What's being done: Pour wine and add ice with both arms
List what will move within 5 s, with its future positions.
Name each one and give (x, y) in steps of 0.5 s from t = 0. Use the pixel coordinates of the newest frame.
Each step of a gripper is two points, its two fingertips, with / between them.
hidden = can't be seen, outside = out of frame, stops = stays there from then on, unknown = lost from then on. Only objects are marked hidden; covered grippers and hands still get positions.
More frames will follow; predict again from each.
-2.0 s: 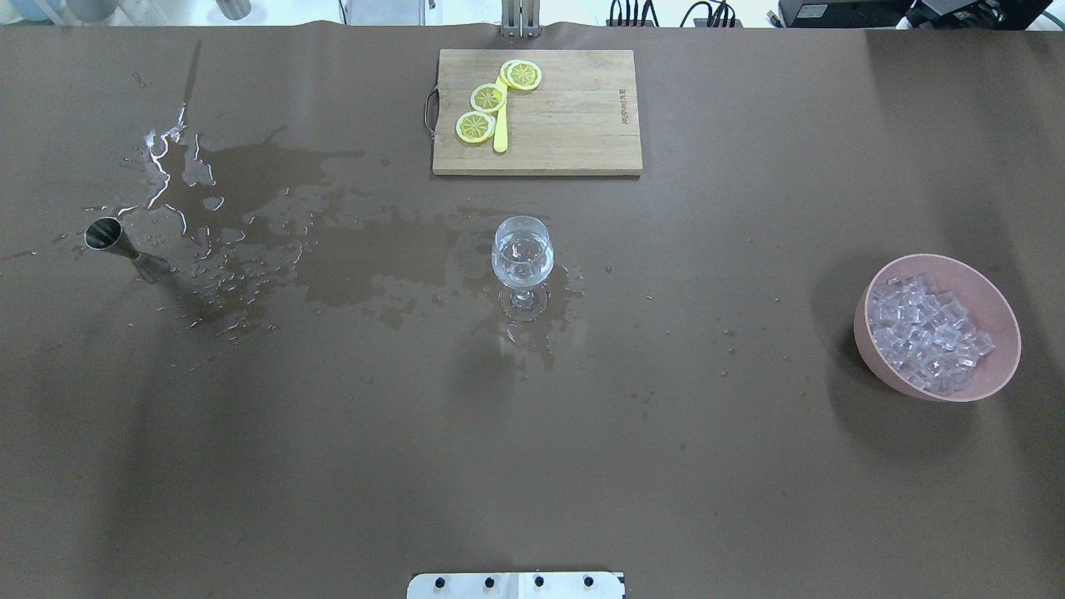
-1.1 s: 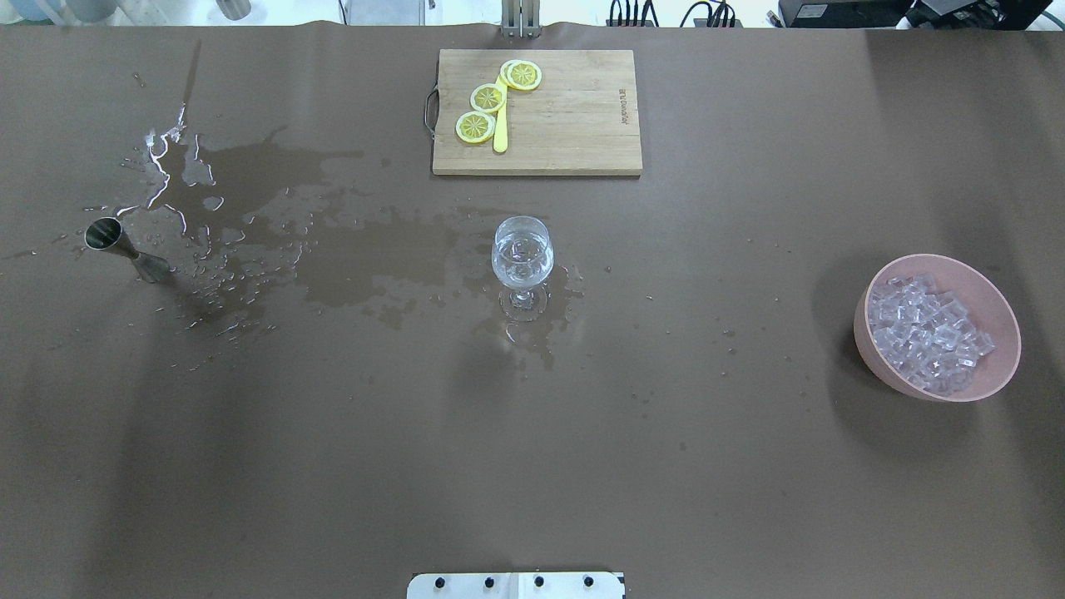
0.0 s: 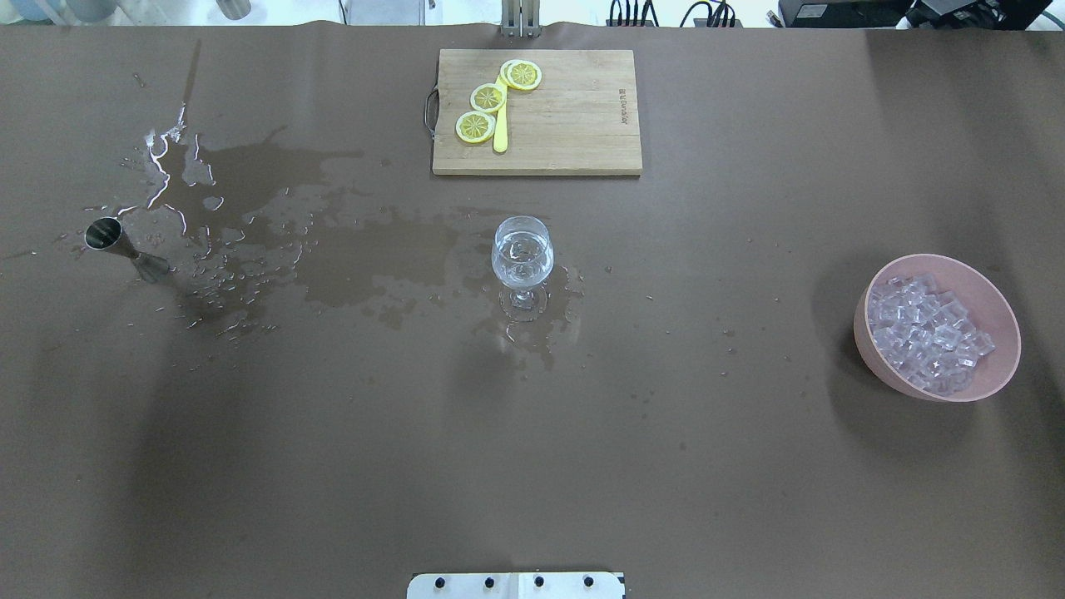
robot's left gripper: outside outside outside/(22, 211) (9, 206)/(52, 235) (59, 226)/(103, 256) (78, 234)/(122, 263) (92, 227)/(138, 253) (113, 232)/(155, 257) (124, 237)/(160, 259) (141, 240)/(160, 251) (150, 241)/(160, 247)

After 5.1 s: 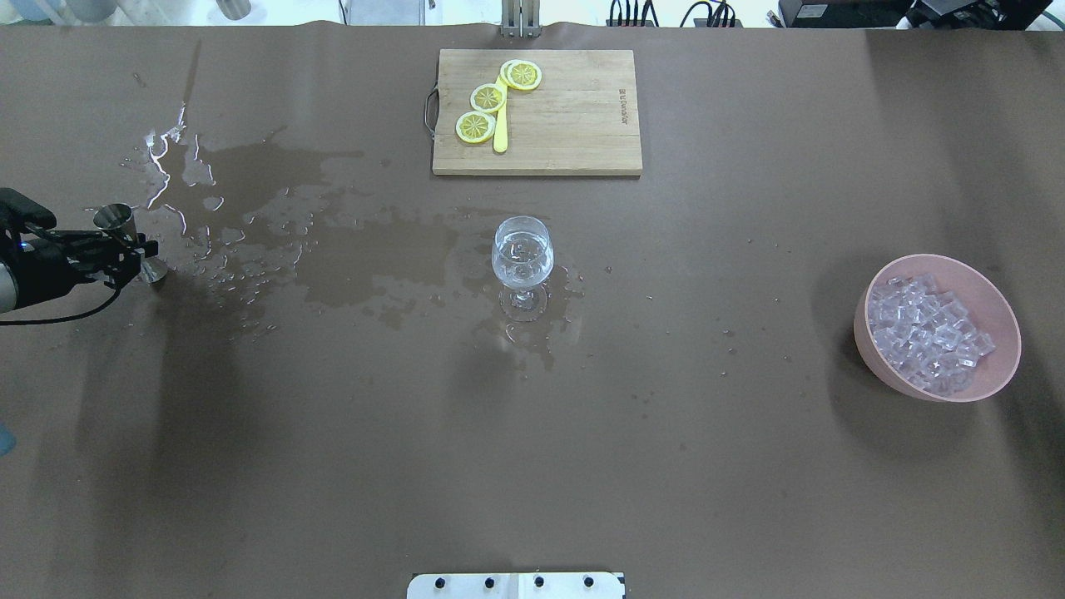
steel jigger: (133, 243) (154, 234) (177, 209) (201, 170) (206, 122) (281, 130) (384, 164) (453, 192) (468, 199) (472, 195) (478, 194)
robot's left gripper: (153, 240)/(163, 246) (184, 230)/(194, 236) (217, 209)/(226, 218) (229, 170)/(238, 179) (227, 114)/(238, 125) (274, 101)/(285, 113) (406, 161)/(418, 174) (455, 168)/(466, 183) (471, 177)/(478, 193) (472, 173)/(476, 189) (481, 166)/(483, 183)

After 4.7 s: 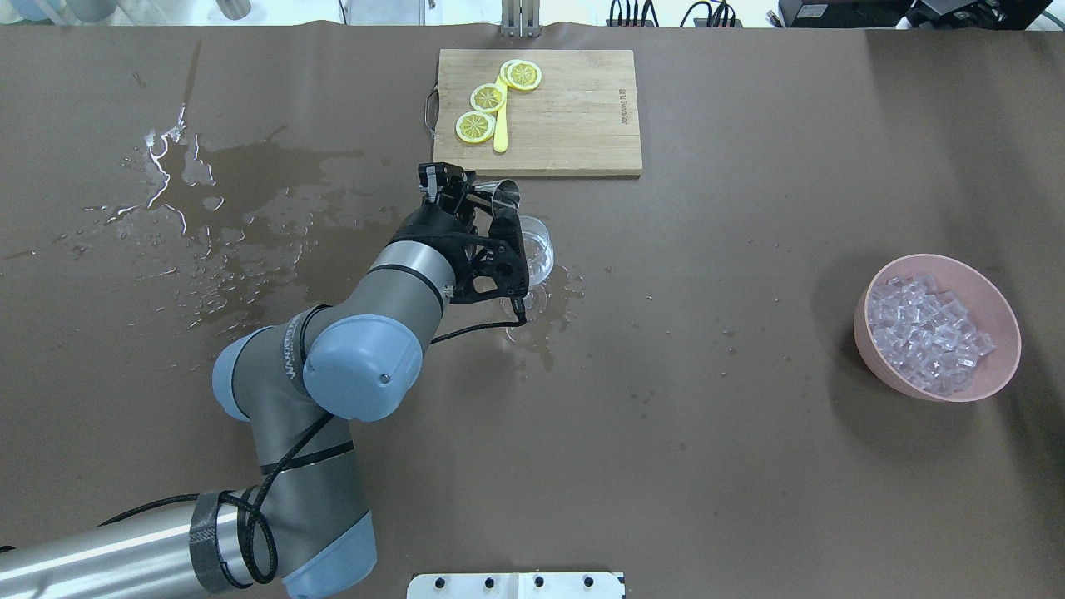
steel jigger: (474, 193) (480, 194) (477, 195) (472, 195) (468, 194) (452, 184) (379, 179) (323, 172) (276, 161) (216, 153) (153, 155)
robot's left gripper: (474, 170)/(477, 186) (484, 170)/(485, 187) (482, 173)/(481, 190) (476, 174)/(473, 190) (473, 167)/(470, 183) (448, 154)/(457, 170) (371, 155)/(386, 165) (310, 164)/(326, 171) (288, 155)/(304, 159) (240, 158)/(254, 160) (150, 148)/(164, 149)
robot's right gripper: outside outside outside outside outside outside outside (1041, 221)/outside (970, 215)/(1025, 211) (901, 235)/(956, 232) (907, 246)/(962, 242)

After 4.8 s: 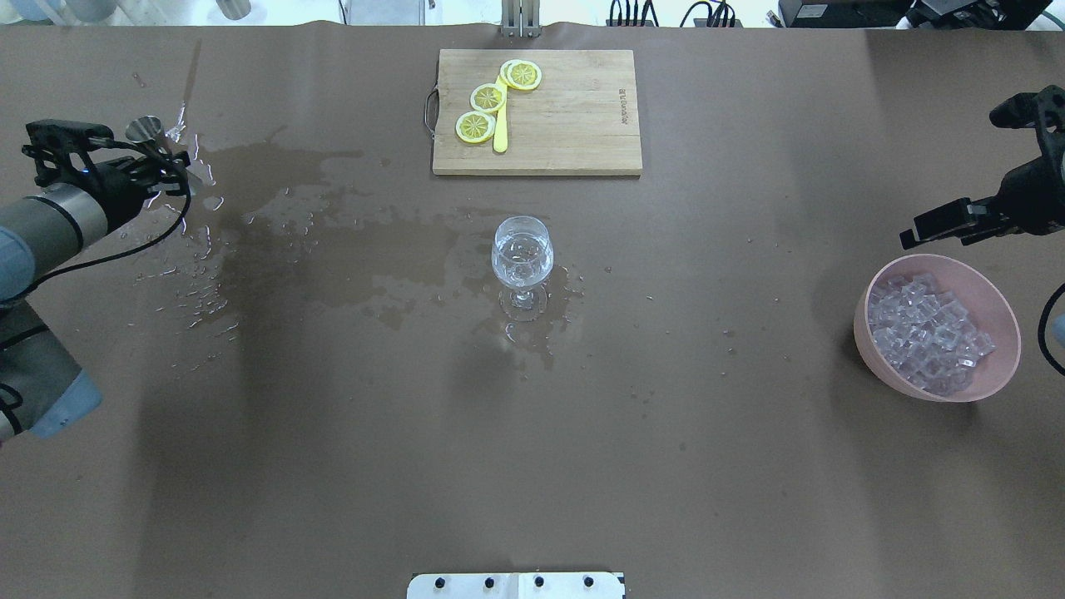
steel jigger: (161, 155) (135, 155) (109, 156) (107, 163) (117, 176) (117, 185) stops
robot's left gripper: (181, 155)/(194, 156) (112, 155)/(127, 157) (114, 156)/(128, 157) (125, 167)/(139, 167) (129, 173)/(143, 174) (120, 173)/(157, 175) (105, 188)/(159, 192) (76, 210)/(127, 214) outside/(39, 193) outside outside
robot's right gripper: (903, 242)/(958, 238) (910, 249)/(965, 245) (912, 251)/(967, 246) (912, 251)/(967, 246) (912, 252)/(967, 247) (911, 251)/(967, 247) (912, 251)/(967, 246) (912, 251)/(968, 246) (914, 250)/(970, 246) (909, 276)/(965, 270) (927, 323)/(982, 316)

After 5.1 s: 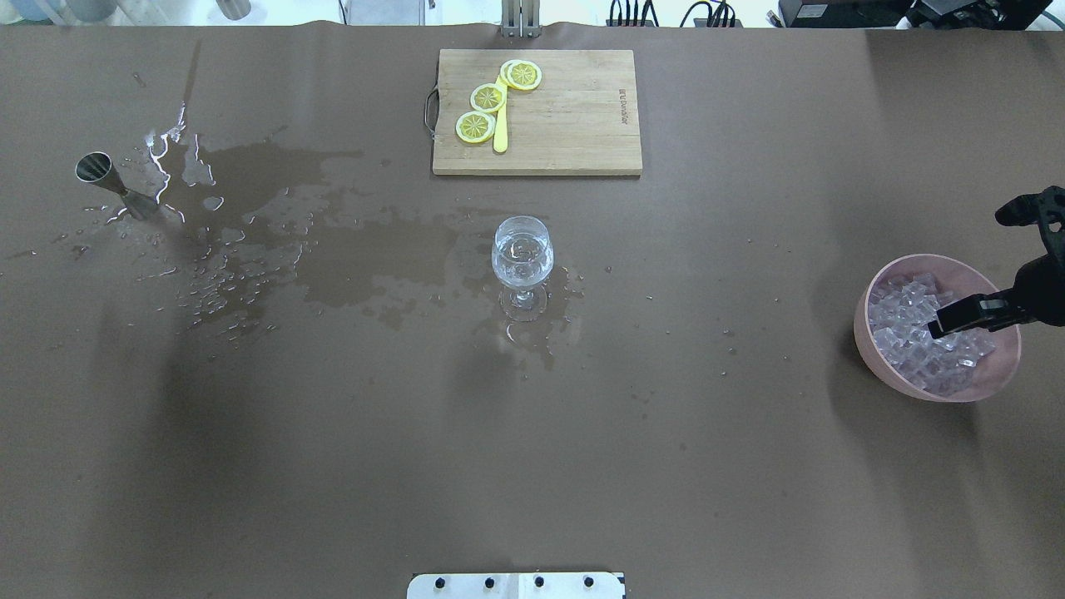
clear ice cube: (942, 341) (942, 341) (942, 341) (942, 341) (941, 342) (940, 343) (940, 343) (941, 335) (942, 324) (912, 292) (748, 245)
robot's right gripper: (932, 330)/(985, 323) (929, 342)/(976, 336) (927, 345)/(973, 338) (928, 345)/(970, 338) (931, 344)/(961, 340) (927, 340)/(959, 335) (929, 340)/(958, 335) (931, 338)/(951, 335) (932, 323)/(952, 320) (883, 272)/(904, 270) (724, 229)/(750, 230)

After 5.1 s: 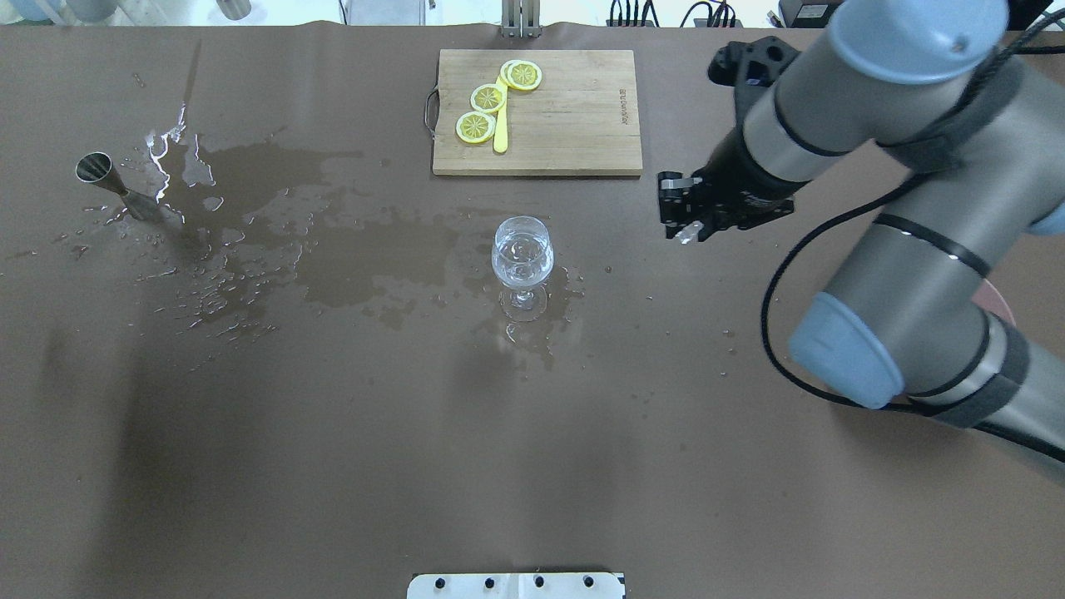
clear ice cube: (687, 233) (567, 224) (533, 220) (522, 232) (522, 255) stops
robot's right gripper: (675, 231)/(701, 232) (538, 223)/(565, 227) (504, 222)/(531, 226) (502, 223)/(531, 227) (493, 205)/(567, 217) (653, 143)/(726, 153) (876, 145)/(948, 136) (1024, 177)/outside outside outside outside

